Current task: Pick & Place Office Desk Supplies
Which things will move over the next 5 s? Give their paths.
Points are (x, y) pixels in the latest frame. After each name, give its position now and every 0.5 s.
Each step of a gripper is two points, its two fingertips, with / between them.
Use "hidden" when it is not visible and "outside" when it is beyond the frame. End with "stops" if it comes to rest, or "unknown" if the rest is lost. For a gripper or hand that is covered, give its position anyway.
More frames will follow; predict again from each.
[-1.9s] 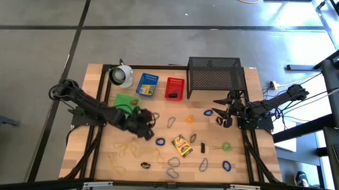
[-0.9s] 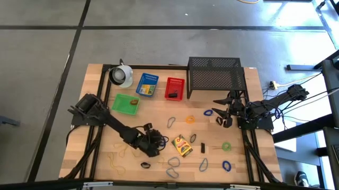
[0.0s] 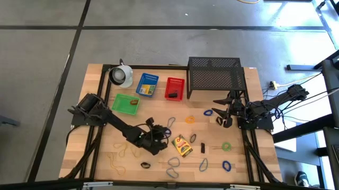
blue hair tie: (167, 132) (172, 128) (174, 119) (170, 116) (160, 113) hidden hidden hidden hidden hidden (124, 104)
robot's left gripper: (167, 128)/(168, 128) (173, 124)/(173, 125) (174, 115)/(174, 116) (170, 113)/(171, 114) (153, 108)/(154, 109) (126, 103)/(126, 103) (122, 103)/(123, 103) (124, 104)/(125, 104) (124, 104)/(127, 106) (139, 102)/(142, 104) (163, 117)/(165, 120)

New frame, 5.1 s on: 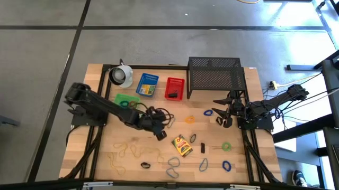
gray elastic band: (171, 122) (171, 122) hidden hidden hidden (175, 114) (177, 106) (176, 95) hidden hidden hidden
robot's left gripper: (166, 121)/(167, 124) (168, 121)/(169, 124) (168, 118)/(170, 121) (167, 119)/(168, 121) (173, 119)/(173, 119) (176, 111)/(176, 111) (177, 106)/(177, 106) (174, 90)/(174, 90) (176, 88)/(176, 88) (177, 91)/(177, 91) (176, 90)/(177, 91)

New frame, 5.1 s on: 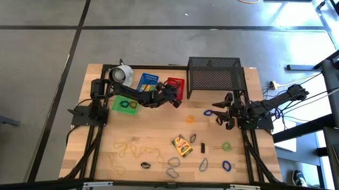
blue hair tie: (208, 112) (208, 112) (208, 112) (208, 112) (208, 112) (207, 112) (205, 112) (201, 111) (190, 118) (184, 133) (184, 134)
robot's left gripper: (176, 90)/(177, 91) (176, 88)/(179, 91) (181, 92)/(183, 95) (182, 97)/(184, 101) (182, 97)/(184, 101) (182, 99)/(184, 102) (182, 101)/(184, 104) (183, 107)/(184, 110) (182, 120)/(183, 126) (179, 128)/(179, 136) (182, 135)/(181, 142)
robot's right gripper: (212, 111)/(212, 104) (208, 111)/(209, 106) (207, 111)/(210, 108) (205, 115)/(209, 111) (204, 118)/(207, 114) (201, 115)/(204, 110) (202, 113)/(204, 111) (199, 113)/(199, 113) (189, 121)/(189, 120) (186, 136)/(185, 136) (186, 140)/(186, 139)

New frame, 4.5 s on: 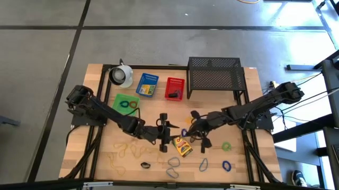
robot's left gripper: (179, 128)/(179, 136) (182, 135)/(181, 142) (185, 134)/(184, 141) (185, 134)/(185, 135) (185, 132)/(185, 133) (184, 125)/(184, 126) (170, 110)/(171, 111) (134, 100)/(135, 100) (129, 102)/(130, 103) (128, 103)/(131, 105) (139, 101)/(141, 102)
robot's right gripper: (186, 136)/(185, 136) (186, 140)/(186, 139) (186, 139)/(185, 139) (186, 139)/(185, 139) (185, 137)/(183, 133) (193, 135)/(191, 127) (193, 135)/(191, 129) (190, 132)/(189, 125) (190, 132)/(189, 125) (190, 132)/(190, 125) (195, 134)/(195, 128)

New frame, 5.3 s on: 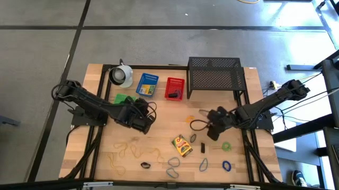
black hair tie: hidden hidden hidden hidden hidden (195, 120) (193, 130) (194, 137) (194, 139) (193, 141) (193, 142)
robot's left gripper: (146, 104)/(148, 106) (152, 108)/(154, 110) (153, 108)/(155, 110) (153, 108)/(155, 110) (153, 108)/(155, 110) (160, 111)/(161, 113) (175, 123)/(176, 130) (190, 131)/(189, 139) (194, 137)/(192, 145) (194, 138)/(192, 146) (193, 142)/(191, 148)
robot's right gripper: (207, 126)/(209, 121) (215, 122)/(220, 119) (216, 122)/(220, 119) (216, 120)/(218, 118) (216, 117)/(216, 117) (194, 121)/(194, 121) (191, 134)/(191, 133) (194, 142)/(194, 141) (194, 145)/(194, 145) stops

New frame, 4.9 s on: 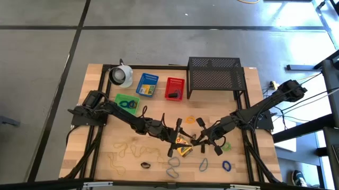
black hair tie: (193, 142) (193, 142) (193, 141) (193, 141) (191, 138) (184, 126) (178, 112) hidden hidden hidden hidden
robot's left gripper: (194, 140)/(192, 146) (193, 142)/(192, 147) (193, 141)/(192, 146) (193, 143)/(193, 143) (193, 142)/(193, 143) (190, 136)/(190, 137) (178, 111)/(178, 111) (179, 96)/(179, 96) (178, 94)/(178, 94) (178, 93)/(178, 94) (177, 91)/(178, 94)
robot's right gripper: (193, 146)/(193, 145) (192, 144)/(192, 144) (192, 143)/(192, 143) (192, 144)/(191, 143) (195, 145)/(191, 138) (201, 144)/(197, 134) (195, 131)/(194, 122) (193, 109)/(196, 101) (193, 102)/(197, 94) stops

